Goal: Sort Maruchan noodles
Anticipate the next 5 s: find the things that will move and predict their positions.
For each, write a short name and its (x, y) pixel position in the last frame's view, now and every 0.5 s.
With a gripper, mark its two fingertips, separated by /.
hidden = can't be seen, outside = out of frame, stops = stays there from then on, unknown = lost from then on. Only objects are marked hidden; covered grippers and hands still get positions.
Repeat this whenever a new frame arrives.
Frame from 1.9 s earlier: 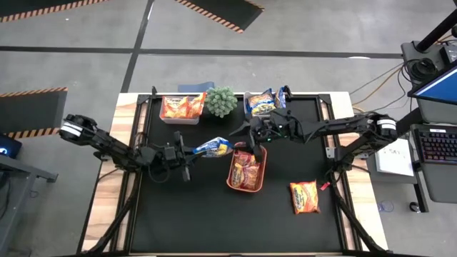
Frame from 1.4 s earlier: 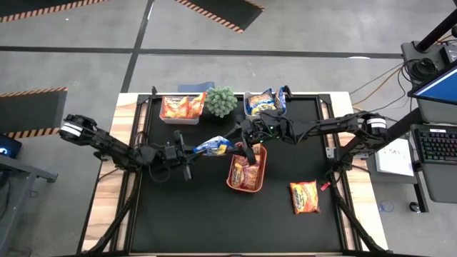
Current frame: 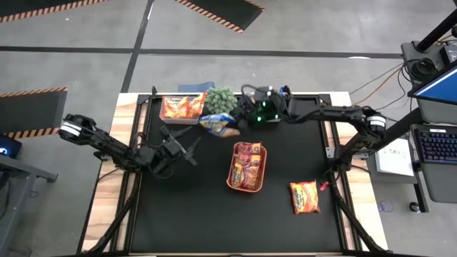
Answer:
blue noodle packet: (219, 125) (243, 107) (257, 98) (256, 100) stops
orange noodle packet: (305, 197) (305, 197) (305, 197) (305, 197) (305, 197) (305, 197) (305, 197) (305, 197) (305, 197) (283, 201) (273, 203)
left gripper: (192, 126)/(201, 138) (185, 122)/(195, 134) (181, 120)/(191, 131) (182, 121)/(192, 132) (185, 123)/(194, 133) (190, 129)/(197, 140) (198, 143)/(202, 155) (206, 156)/(207, 169) stops
right gripper: (226, 124)/(227, 126) (245, 102)/(245, 105) (254, 91)/(255, 94) (254, 93)/(256, 97) (259, 91)/(263, 98) (266, 107)/(272, 116) (277, 146)/(283, 158) (288, 186)/(295, 199) (293, 196)/(302, 209) (279, 196)/(285, 209) (278, 195)/(280, 207)

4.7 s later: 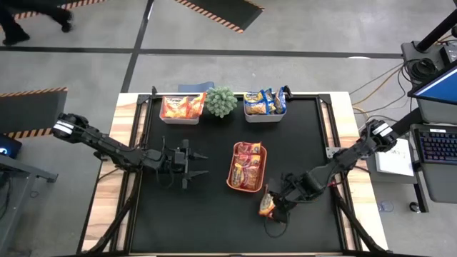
orange noodle packet: (274, 202) (272, 203) (272, 204) (273, 204) (273, 204) (271, 205) (269, 207) (268, 208) (268, 210) (268, 211) (265, 213)
right gripper: (273, 196)/(278, 209) (281, 194)/(282, 206) (282, 195)/(283, 205) (282, 195)/(284, 204) (282, 196)/(285, 203) (277, 198)/(279, 202) (273, 199)/(275, 202) (271, 200)/(273, 202) (272, 197)/(275, 200) (276, 195)/(280, 200) (274, 203)/(278, 212)

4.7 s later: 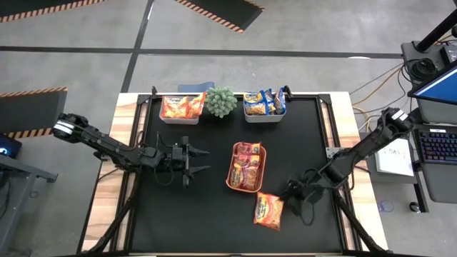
orange noodle packet: (268, 211) (262, 216) (246, 214) (246, 214) (246, 214) (247, 214) (248, 213) (238, 207) (218, 196) (198, 185) (198, 185)
left gripper: (210, 153)/(211, 166) (210, 152)/(211, 166) (207, 169)/(205, 183) (216, 193)/(216, 209) (231, 210)/(226, 228) (237, 207)/(235, 221) (243, 204)/(243, 213) (233, 202)/(234, 208) (213, 193)/(215, 199) (193, 185)/(196, 189) (191, 182)/(192, 188)
right gripper: (278, 196)/(283, 201) (269, 210)/(273, 221) (239, 206)/(246, 220) (252, 212)/(256, 227) (264, 218)/(268, 229) (265, 220)/(268, 230) (265, 221)/(268, 231) (263, 220)/(266, 230) (261, 218)/(264, 228) (260, 216)/(263, 226) (255, 197)/(257, 207)

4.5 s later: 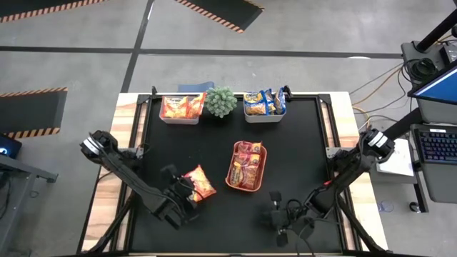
orange noodle packet: (198, 185) (198, 185) (198, 185) (198, 185) (198, 185) (199, 185) (200, 186) (203, 181) (206, 173) (204, 163) (198, 155)
left gripper: (193, 185)/(196, 189) (191, 182)/(192, 188) (189, 180)/(188, 187) (189, 178)/(185, 186) (193, 178)/(185, 188) (196, 179)/(187, 190) (199, 180)/(189, 192) (200, 174)/(192, 184) (201, 167)/(196, 174) (199, 156)/(196, 161) (193, 152)/(191, 161)
right gripper: (260, 216)/(263, 226) (255, 197)/(257, 207) (249, 179)/(251, 188) (246, 163)/(248, 171) (253, 155)/(255, 162) (257, 151)/(259, 156) stops

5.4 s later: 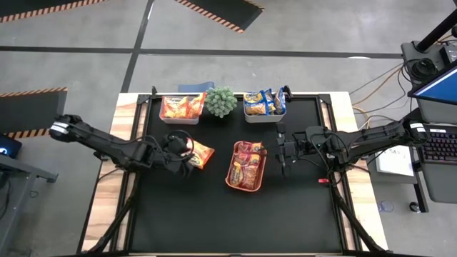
orange noodle packet: (196, 153) (196, 153) (196, 153) (197, 152) (199, 151) (203, 146) (197, 125) (181, 106) stops
left gripper: (191, 150)/(190, 162) (193, 151)/(192, 164) (194, 152)/(193, 166) (193, 151)/(195, 161) (195, 153)/(196, 156) (198, 149)/(198, 152) (192, 131)/(192, 133) (182, 113)/(181, 116) (183, 110)/(181, 114) (187, 109)/(184, 116) (191, 109)/(187, 119)
right gripper: (257, 151)/(259, 156) (257, 151)/(259, 156) (257, 151)/(259, 156) (257, 151)/(259, 156) (257, 151)/(259, 156) (257, 151)/(259, 156) (257, 151)/(259, 156) (257, 151)/(259, 156) (258, 148)/(260, 154) (259, 145)/(261, 151) (261, 141)/(261, 148)

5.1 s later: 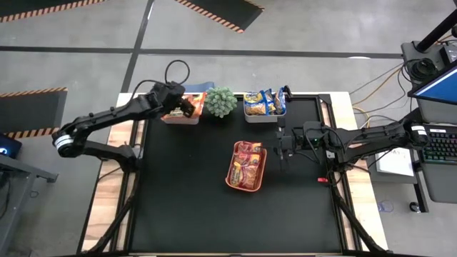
left gripper: (193, 107)/(190, 117) (192, 107)/(191, 115) (194, 107)/(193, 114) (189, 118)/(187, 128) (187, 133)/(188, 144) (180, 134)/(182, 143) (176, 135)/(178, 141) stops
right gripper: (261, 141)/(261, 148) (261, 141)/(261, 148) (261, 141)/(261, 148) (262, 142)/(262, 149) (273, 143)/(274, 152) (283, 147)/(284, 157) (288, 150)/(290, 158) (296, 149)/(298, 156) (297, 152)/(297, 157) (296, 154)/(297, 159) (296, 156)/(296, 161)

